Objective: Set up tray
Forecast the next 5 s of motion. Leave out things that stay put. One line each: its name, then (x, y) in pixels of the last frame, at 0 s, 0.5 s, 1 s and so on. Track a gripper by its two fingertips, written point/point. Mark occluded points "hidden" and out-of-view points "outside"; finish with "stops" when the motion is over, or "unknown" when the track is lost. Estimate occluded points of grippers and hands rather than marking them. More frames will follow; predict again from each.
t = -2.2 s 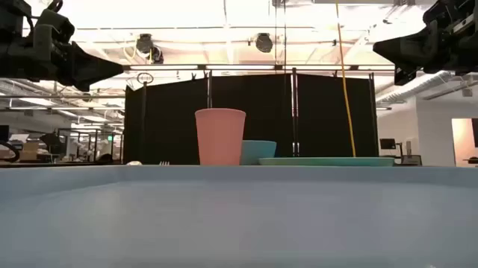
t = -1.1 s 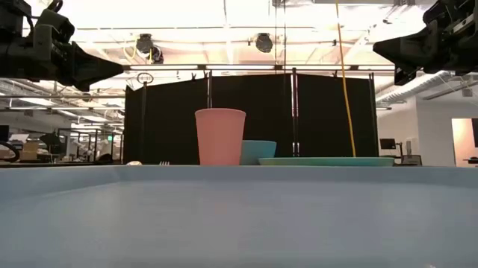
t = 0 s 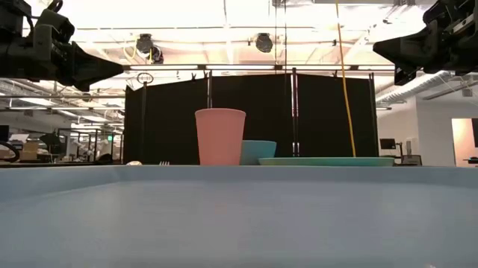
robot's left gripper: (124, 68)/(123, 67) (124, 68)/(123, 67) (124, 68)/(123, 67) (124, 68)/(123, 67) (124, 64)/(123, 62) (123, 52)/(121, 49) (124, 55)/(123, 53) (124, 53)/(123, 50) (124, 54)/(123, 51) (125, 59)/(124, 56) (125, 59)/(124, 57)
robot's right gripper: (378, 71)/(378, 71) (378, 71)/(378, 71) (378, 71)/(378, 71) (378, 71)/(378, 71) (378, 71)/(378, 71) (378, 64)/(378, 64) (368, 64)/(368, 64) (345, 90)/(345, 90) (338, 134)/(346, 136) (343, 162)/(356, 162) (352, 182)/(362, 181)

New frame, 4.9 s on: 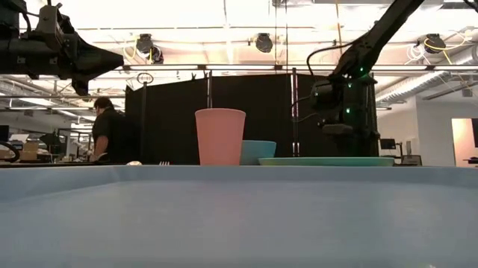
green plate: (326, 162) (328, 159) (326, 157) (352, 122) (396, 86) (426, 119) (440, 178) (438, 175) stops
robot's left gripper: (125, 59)/(124, 57) (125, 60)/(124, 57) (125, 60)/(124, 57) (125, 60)/(124, 57) (125, 60)/(124, 57) (125, 62)/(124, 59) (125, 62)/(124, 59) (125, 64)/(124, 61) (125, 64)/(124, 61) (127, 56)/(127, 53) (210, 69)/(210, 69)
robot's right gripper: (349, 178)/(360, 177) (353, 179)/(354, 179) (350, 160)/(350, 160) (360, 127)/(360, 127) (374, 110)/(374, 110) (378, 142)/(378, 142) (374, 182)/(374, 182) (376, 165)/(370, 167) (339, 54)/(335, 57) (345, 69)/(345, 69) (345, 68)/(345, 68)

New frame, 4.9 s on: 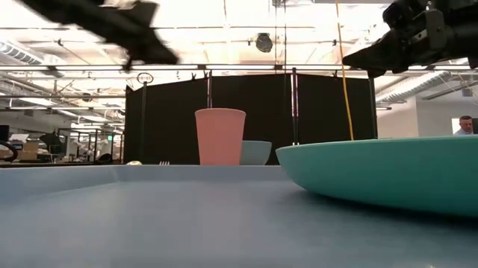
blue bowl: (247, 153) (247, 153) (247, 153) (247, 153) (243, 153) (262, 128) (320, 89) (390, 44) (432, 92) (441, 92) (453, 99)
robot's left gripper: (186, 61)/(186, 61) (251, 107)/(256, 106) (255, 127)/(267, 128) (255, 150)/(267, 154) (258, 153)/(263, 155) (272, 133)/(272, 133) (314, 82)/(314, 82) (398, 12)/(398, 11) (451, 71)/(452, 70) (465, 62)/(466, 61) outside
robot's right gripper: (345, 67)/(345, 67) (345, 68)/(345, 68) (345, 70)/(345, 70) (344, 74)/(344, 74) (344, 73)/(344, 73) (344, 72)/(344, 72) (352, 71)/(352, 71) (363, 84)/(363, 84) (363, 89)/(363, 89) (360, 90)/(360, 90) (360, 92)/(360, 92)

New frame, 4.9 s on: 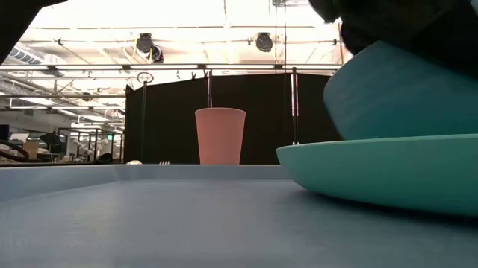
blue bowl: (450, 97) (464, 109) (469, 114) stops
robot's left gripper: outside outside (464, 24)/outside outside (153, 38)/(153, 38) (126, 85)/(126, 85) (134, 84)/(134, 84) (133, 91)/(133, 90) (131, 96)/(132, 96) stops
robot's right gripper: (360, 92)/(360, 92) (358, 96)/(358, 96) (358, 93)/(358, 93) (357, 93)/(357, 93) (357, 92)/(357, 92) (349, 87)/(349, 87) (279, 87)/(279, 87) (231, 86)/(232, 89) (220, 106)/(220, 111) (224, 128)/(224, 131) (225, 145)/(225, 148)

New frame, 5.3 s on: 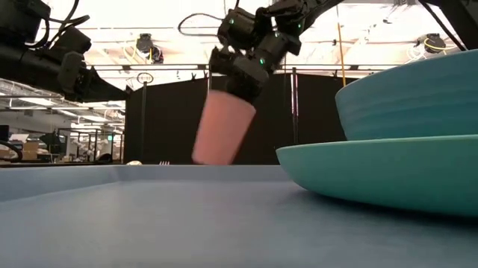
pink cup: (223, 128) (235, 59) (233, 80) (236, 118) (248, 132) (252, 132) stops
robot's right gripper: (216, 132)/(216, 132) (231, 61)/(231, 61) (219, 86)/(219, 86) (233, 140)/(233, 140) (246, 143)/(246, 143) (244, 142)/(244, 143) (238, 136)/(238, 140) outside (317, 21)/(317, 21) (343, 61)/(343, 61) (358, 72)/(358, 72)

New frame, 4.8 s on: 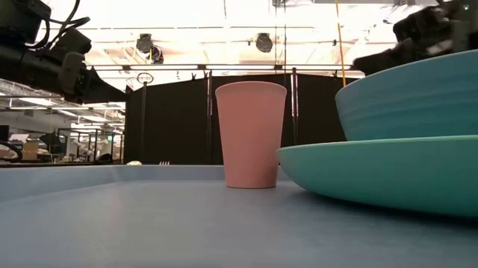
robot's left gripper: (131, 97)/(131, 97) (118, 116)/(118, 115) (32, 126)/(32, 126) (17, 143)/(7, 144) (4, 163)/outside outside (1, 141)/(20, 141) outside outside outside outside

